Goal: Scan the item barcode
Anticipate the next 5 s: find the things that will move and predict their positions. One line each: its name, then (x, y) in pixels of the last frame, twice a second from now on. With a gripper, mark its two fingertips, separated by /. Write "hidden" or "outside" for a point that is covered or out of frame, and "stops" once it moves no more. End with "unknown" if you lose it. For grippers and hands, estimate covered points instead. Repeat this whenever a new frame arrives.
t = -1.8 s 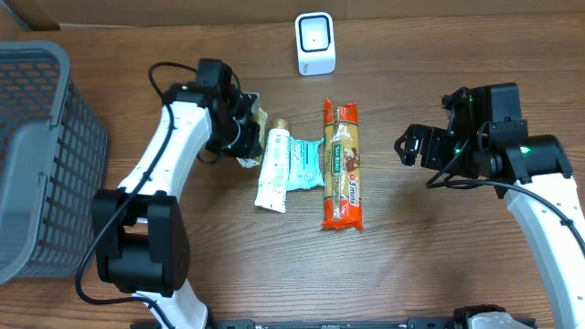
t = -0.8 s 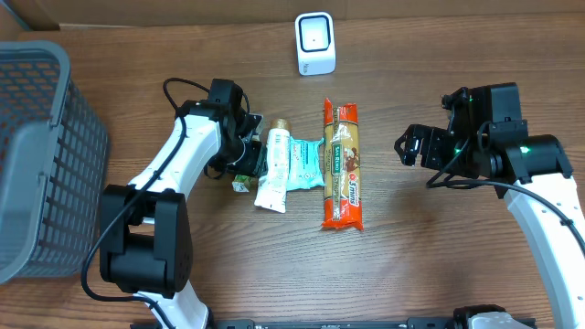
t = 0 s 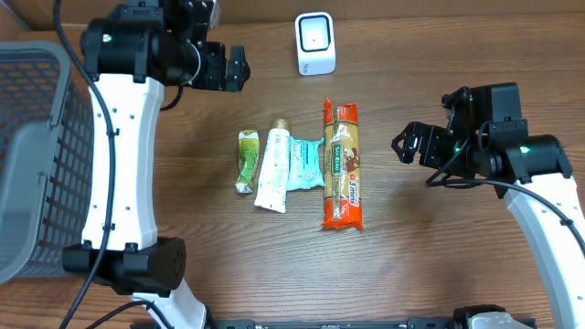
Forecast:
robot's left gripper: (197, 71)/(247, 72) (169, 61)/(223, 67) (134, 74)/(183, 67) stops
robot's right gripper: (394, 145)/(435, 155) (381, 151)/(422, 159) (337, 169)/(382, 165) (319, 194)/(361, 184) (330, 202)/(371, 189) (329, 204)/(370, 191) (327, 204)/(368, 192) (325, 203)/(365, 190) (322, 199)/(359, 187) (331, 202)/(359, 190) (350, 198)/(357, 195)

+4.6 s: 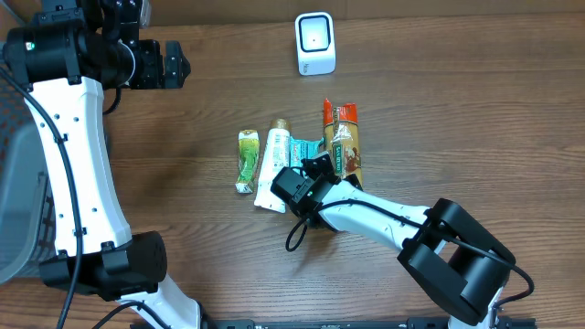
spaghetti pack with orange ends: (345, 165) (348, 164) (335, 164) (330, 155) (337, 160) (345, 164) (348, 164) (345, 156) (341, 140) (350, 113) (353, 112)
robot's right gripper: (332, 202)/(360, 190) (353, 196)/(354, 196) (340, 194)/(344, 193) (337, 177)/(339, 177) (365, 189)/(378, 196) (361, 179)/(379, 184) (337, 200)/(371, 189) (352, 187)/(356, 186) (340, 163)/(344, 163) (346, 149)/(347, 147) (350, 147)/(351, 145)

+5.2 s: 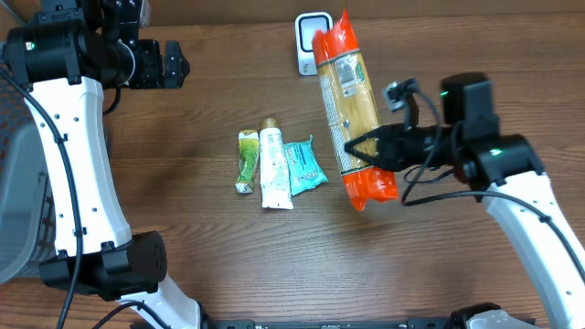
spaghetti pack with orange ends: (354, 114) (363, 66) (342, 41) (343, 39) (345, 36) (346, 37) (344, 62) (439, 80) (450, 125) (464, 147) (468, 150)
robot's right gripper: (348, 147)/(351, 146) (362, 89)/(368, 87) (350, 54)/(355, 51) (360, 50)/(363, 46) (373, 50)/(376, 47) (363, 54)/(366, 51) (355, 88)/(361, 86) (440, 101)/(447, 102) (435, 152)/(441, 153) (447, 146)/(478, 161) (446, 97)/(486, 120)

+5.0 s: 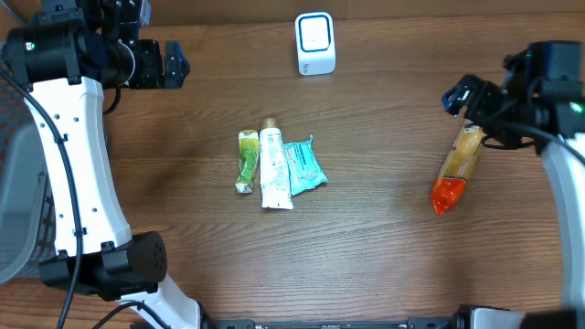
robot's right gripper: (446, 97)/(486, 120) (452, 100)/(494, 123) (454, 103)/(497, 125) (453, 105)/(497, 126) (453, 107)/(497, 128) (452, 109)/(496, 130) (452, 110)/(496, 132) (452, 111)/(496, 131) (452, 109)/(497, 128) (443, 110)/(485, 129) (376, 120)/(417, 127)

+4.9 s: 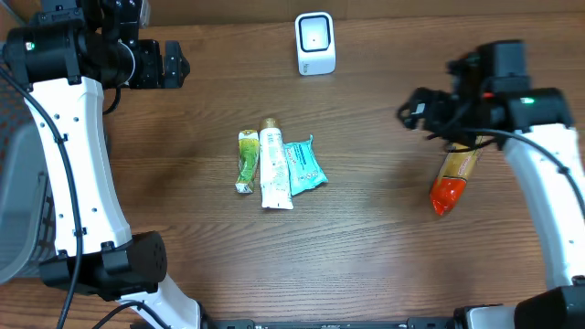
teal wipes packet: (304, 166) (304, 166) (304, 166) (304, 166) (302, 164) (359, 152) (392, 132) (390, 139) (377, 157) (367, 171) (367, 174)
robot's right gripper: (396, 115)/(436, 126) (333, 148)/(374, 148) (310, 151)/(341, 148) (298, 166)/(322, 160) (310, 165)/(310, 165) (374, 151)/(374, 151) (409, 133)/(410, 133) (403, 146)/(403, 146) (370, 173)/(385, 162) (327, 192)/(344, 180) (378, 145)/(402, 141)

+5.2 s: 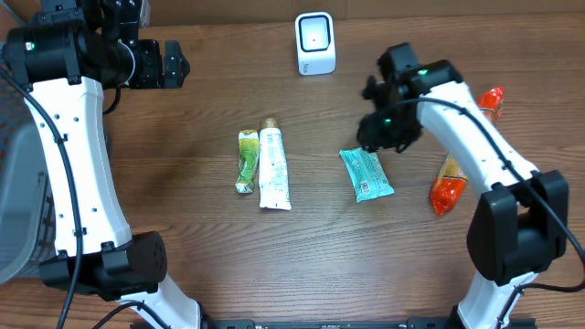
teal wipes packet: (367, 174) (367, 174) (378, 170) (393, 166) (394, 160) (396, 154) (395, 153) (394, 152) (388, 157) (385, 165) (385, 165)
robot's right gripper: (361, 147)/(382, 141) (324, 173)/(340, 164) (351, 157)/(369, 151) (405, 133)/(419, 134) (367, 194)/(387, 190) (348, 161)/(367, 155) (356, 136)/(383, 132) (395, 144)/(404, 144) (391, 149)/(393, 149) (398, 141)/(419, 144) (381, 176)/(407, 180)

